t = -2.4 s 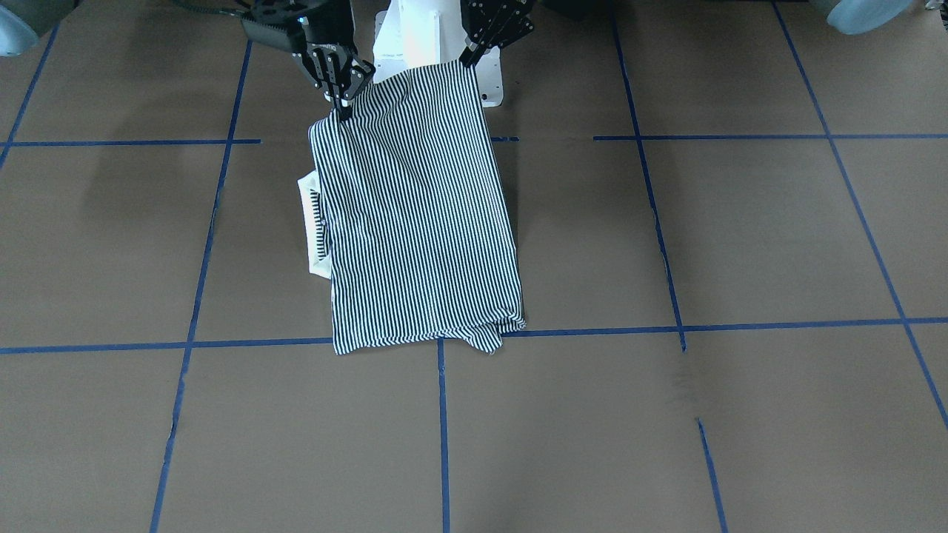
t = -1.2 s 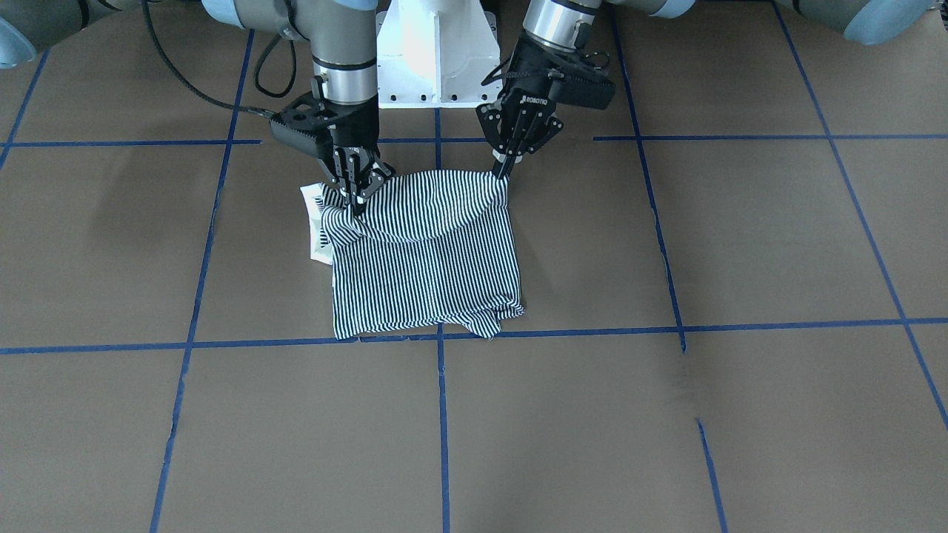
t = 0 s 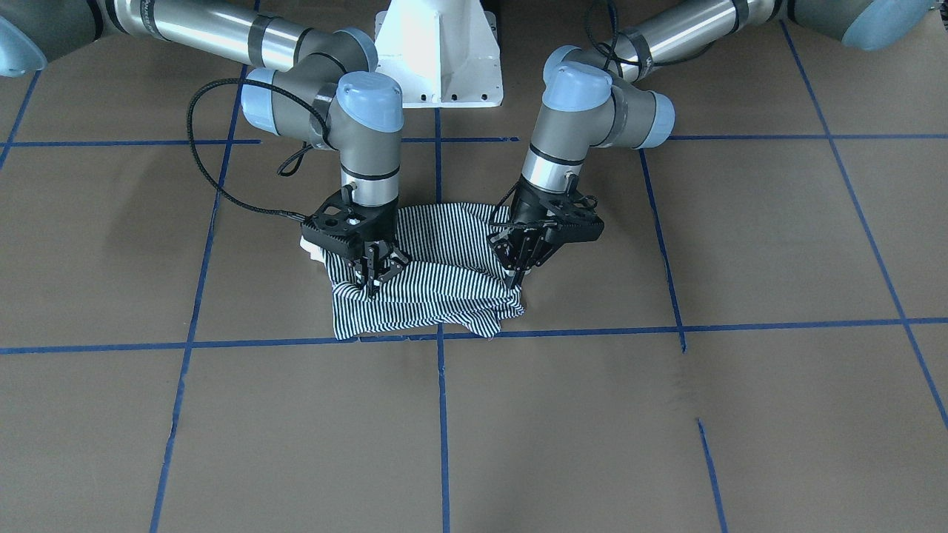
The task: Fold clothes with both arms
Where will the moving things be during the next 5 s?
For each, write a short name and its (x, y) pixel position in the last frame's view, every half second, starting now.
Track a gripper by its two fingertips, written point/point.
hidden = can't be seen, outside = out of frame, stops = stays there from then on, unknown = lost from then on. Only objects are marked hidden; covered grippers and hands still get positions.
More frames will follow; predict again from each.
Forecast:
robot's left gripper: (511, 286)/(509, 286) (544, 273)/(507, 268) (560, 269)/(510, 261) (561, 268)/(510, 260) (560, 265)/(509, 257) (560, 264)/(509, 255) (554, 269)/(503, 265) (523, 283)/(473, 284) (510, 282)/(461, 282) (529, 307)/(478, 308) (573, 351)/(519, 354)
robot's right gripper: (373, 292)/(369, 290) (409, 281)/(371, 272) (444, 239)/(392, 235) (436, 252)/(385, 248) (422, 293)/(370, 286) (388, 363)/(331, 351) (377, 383)/(315, 374) (362, 372)/(300, 364) stops

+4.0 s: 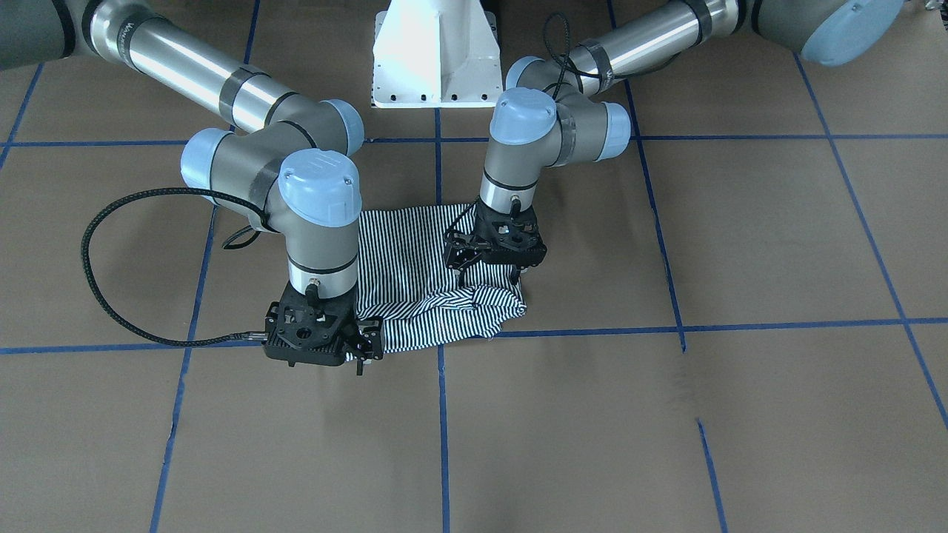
robot's left gripper: (510, 282)/(461, 283) (531, 309)/(480, 311) (574, 352)/(520, 355) (592, 324)/(534, 319) (719, 226)/(652, 217) (905, 194)/(827, 178) outside/(930, 171) outside outside stops
robot's right gripper: (359, 370)/(297, 362) (357, 370)/(296, 362) (355, 370)/(294, 363) (344, 340)/(284, 338) (199, 277)/(130, 283) outside outside outside outside stops

